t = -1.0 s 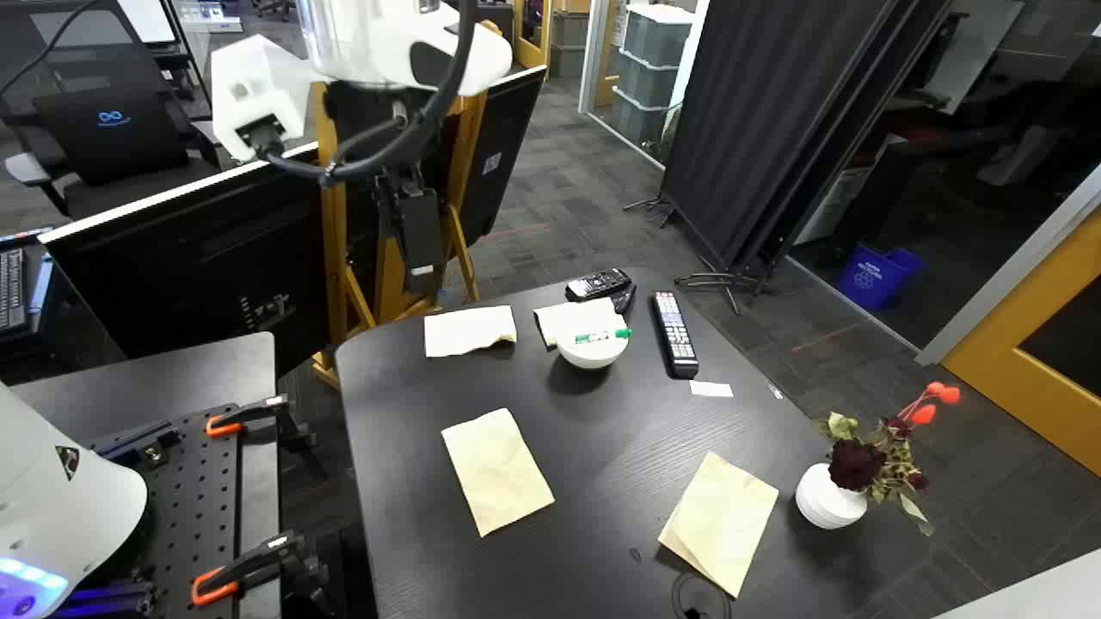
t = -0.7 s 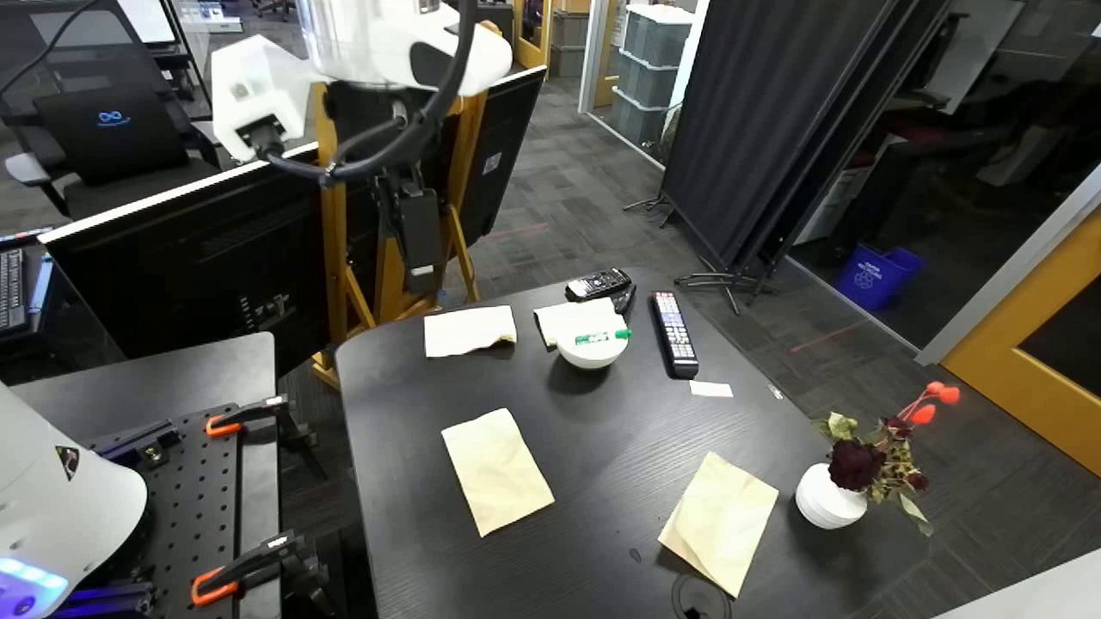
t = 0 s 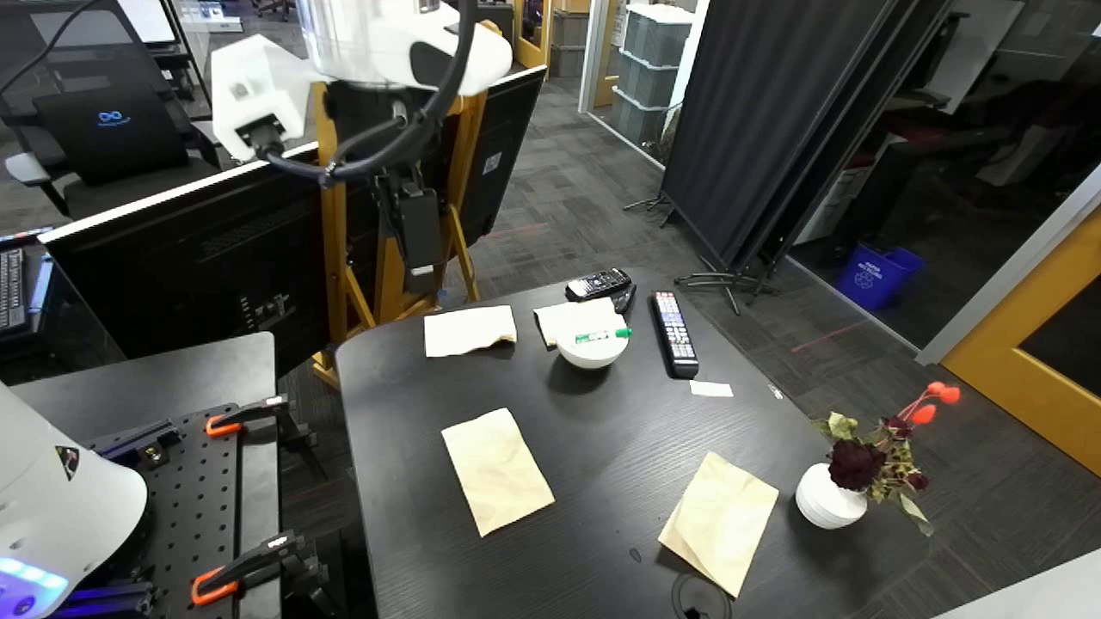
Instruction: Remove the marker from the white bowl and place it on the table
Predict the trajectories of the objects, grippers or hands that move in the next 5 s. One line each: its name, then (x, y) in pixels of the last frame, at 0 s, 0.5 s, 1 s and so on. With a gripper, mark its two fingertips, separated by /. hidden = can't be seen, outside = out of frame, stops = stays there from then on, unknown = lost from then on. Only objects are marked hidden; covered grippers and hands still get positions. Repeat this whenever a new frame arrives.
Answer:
gripper: (425, 286)/(398, 236) (441, 283)/(414, 236) (495, 271)/(476, 232) (556, 279)/(545, 243) (570, 293)/(564, 259) (578, 312)/(573, 280) (584, 324)/(579, 296) (585, 332)/(582, 307) (590, 339)/(587, 316) (596, 347)/(593, 325) (596, 348)/(594, 339)

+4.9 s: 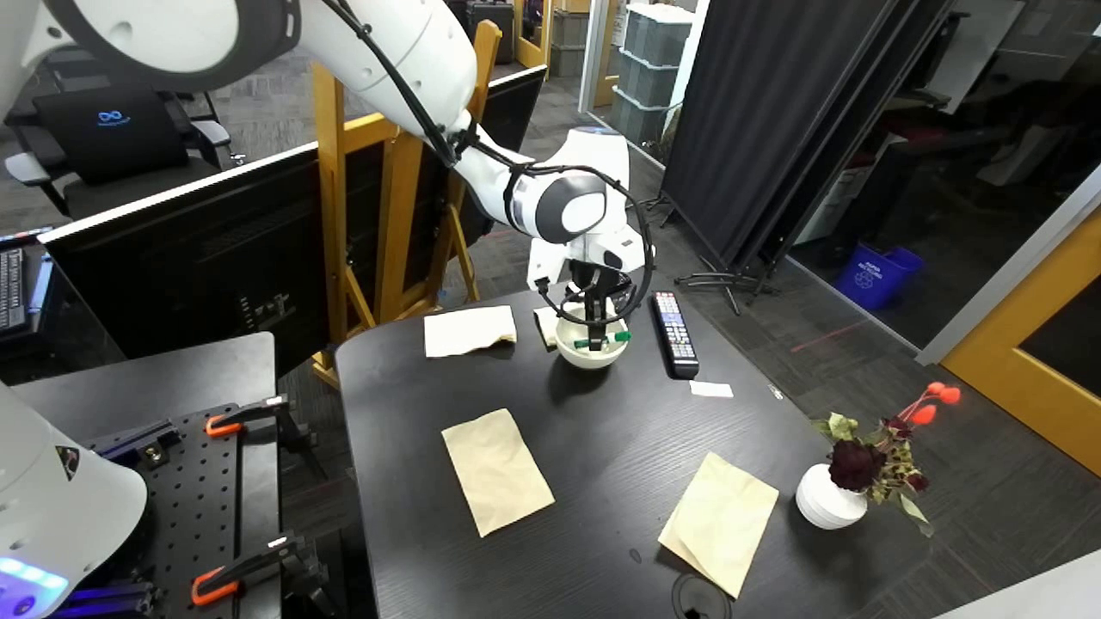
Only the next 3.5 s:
green and white marker: (599, 340) (602, 333) (621, 297) (600, 312) (554, 377) (543, 406) (540, 427) (538, 445)
gripper: (596, 348)/(595, 336) (597, 340)/(596, 334) (616, 303)/(615, 297) (597, 319)/(594, 311) (549, 387)/(546, 379) (541, 414)/(538, 405) (536, 435)/(534, 426) (536, 456)/(532, 429)

